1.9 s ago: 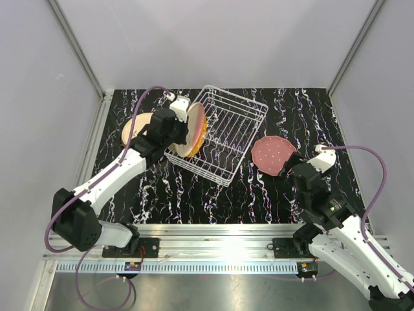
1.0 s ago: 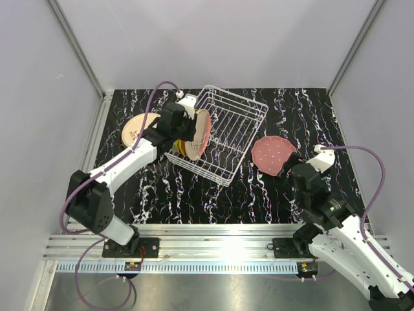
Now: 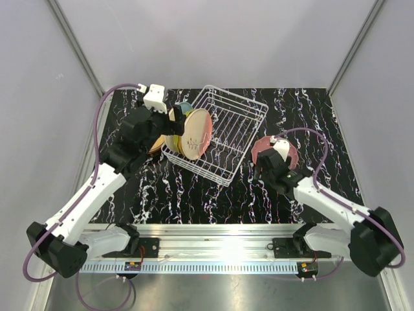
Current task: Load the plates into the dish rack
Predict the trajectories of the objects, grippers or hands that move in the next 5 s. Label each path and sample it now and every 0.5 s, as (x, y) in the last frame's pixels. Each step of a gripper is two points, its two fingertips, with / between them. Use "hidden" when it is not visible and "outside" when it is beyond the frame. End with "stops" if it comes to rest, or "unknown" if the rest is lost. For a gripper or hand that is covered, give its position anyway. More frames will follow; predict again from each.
pink polka-dot plate: (275, 155) (276, 155) (275, 155) (276, 158) (278, 167) (279, 169) (280, 170) (284, 173) (277, 174) stops
robot's left gripper: (163, 111)/(185, 115) (155, 112)/(179, 115) (153, 112)/(177, 114) (152, 112)/(176, 114) (152, 112)/(176, 114) (152, 112)/(176, 114) (153, 112)/(177, 115) (153, 112)/(177, 115) (158, 114)/(182, 117) (205, 140)/(227, 152) (228, 167)/(247, 180)
robot's right gripper: (259, 172)/(276, 174) (253, 164)/(267, 164) (252, 167)/(262, 167) (258, 166)/(260, 166) (259, 170)/(260, 171) (254, 171)/(262, 173) (257, 170)/(262, 171) (262, 170)/(263, 170) (261, 162)/(262, 162) (268, 163)/(268, 163) (274, 165)/(274, 165)

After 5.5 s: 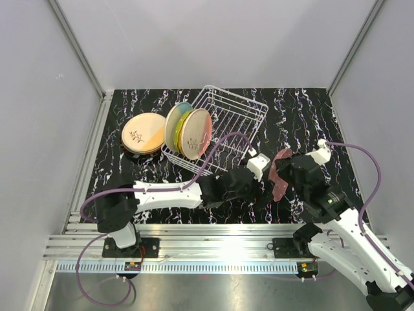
pink polka-dot plate: (281, 175) (278, 175) (276, 174) (272, 175) (259, 174) (241, 151) (205, 117) (202, 133) (203, 133) (204, 135) (205, 138)
robot's left gripper: (255, 181)/(273, 196) (262, 176)/(280, 191) (261, 174)/(277, 186) (263, 177)/(267, 180) (245, 175)/(249, 178) (240, 155)/(245, 158) (182, 111)/(187, 112) (191, 131)/(196, 132) (192, 130)/(196, 131) (195, 132)/(199, 133) (196, 135)/(201, 137)
robot's right gripper: (278, 161)/(278, 161) (281, 160)/(281, 160) (276, 161)/(276, 161) (275, 162)/(275, 162) (276, 151)/(280, 162) (292, 156)/(296, 167) (285, 163)/(290, 173) stops

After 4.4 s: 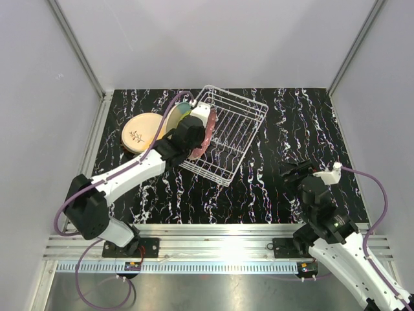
robot's left gripper: (194, 131)/(199, 133) (196, 135)/(201, 136) (194, 131)/(202, 133) (166, 101)/(191, 105) (118, 132)/(136, 119) (114, 141)/(130, 128) (119, 143)/(130, 133) (124, 144)/(129, 139) (126, 143)/(126, 143) (123, 146)/(123, 146) (121, 151)/(121, 151)
robot's right gripper: (280, 163)/(288, 173) (282, 163)/(290, 174) (283, 164)/(290, 174) (284, 167)/(292, 178) (283, 168)/(292, 178) (282, 167)/(292, 175) (289, 166)/(297, 170) (289, 166)/(296, 169) (291, 166)/(298, 169) stops

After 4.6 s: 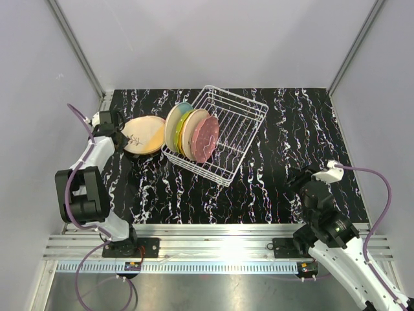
cream and yellow plate: (144, 135) (143, 137) (142, 139) (140, 139) (140, 139) (140, 139) (140, 139) (139, 138) (138, 137) (137, 134) (133, 134)
robot's left gripper: (122, 146)/(122, 146) (121, 152)/(121, 152) (117, 158)/(124, 151) (115, 168)/(127, 152) (127, 166)/(133, 149) (132, 161)/(135, 147) (133, 158)/(135, 149) (134, 156)/(135, 152) (132, 152)/(132, 150) (123, 140)/(125, 138) (119, 136)/(121, 135)

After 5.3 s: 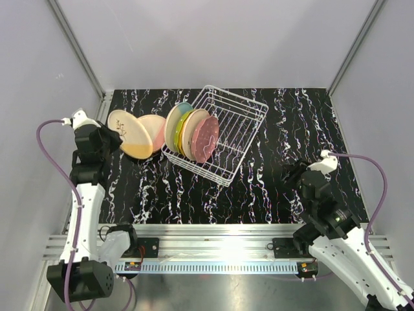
cream and yellow plate: (130, 134) (139, 114) (203, 137) (229, 142) (225, 139) (216, 142) (213, 137) (211, 139) stops
robot's left gripper: (114, 134)/(116, 132) (118, 110)/(121, 109) (191, 114)/(194, 115) (227, 122)/(229, 123) (224, 119)/(227, 120) (213, 124)/(215, 126) (211, 118)/(214, 120) (211, 125)/(213, 126) (212, 126)/(214, 128) (208, 126)/(211, 127) (201, 120)/(216, 127)
robot's right gripper: (284, 165)/(292, 169) (275, 165)/(280, 166) (260, 154)/(262, 154) (244, 150)/(246, 150) (230, 148)/(232, 149) (220, 139)/(223, 140) (217, 137)/(219, 138) (215, 140)/(218, 140) (216, 140)/(219, 141) (218, 141)/(221, 141) (235, 148)/(241, 149)

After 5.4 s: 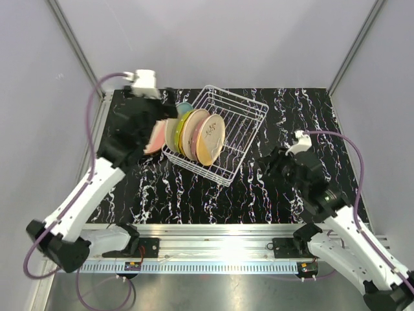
robot's left gripper: (149, 96)/(176, 97) (120, 135)/(137, 125) (123, 147)/(131, 141) (125, 146)/(130, 143) (127, 147)/(130, 145) (128, 148)/(130, 146) (129, 146)/(129, 146) (124, 146)/(124, 146) (118, 149)/(118, 149) (118, 150)/(119, 150) (119, 153)/(120, 151)
robot's right gripper: (258, 159)/(267, 160) (268, 168)/(279, 169) stops

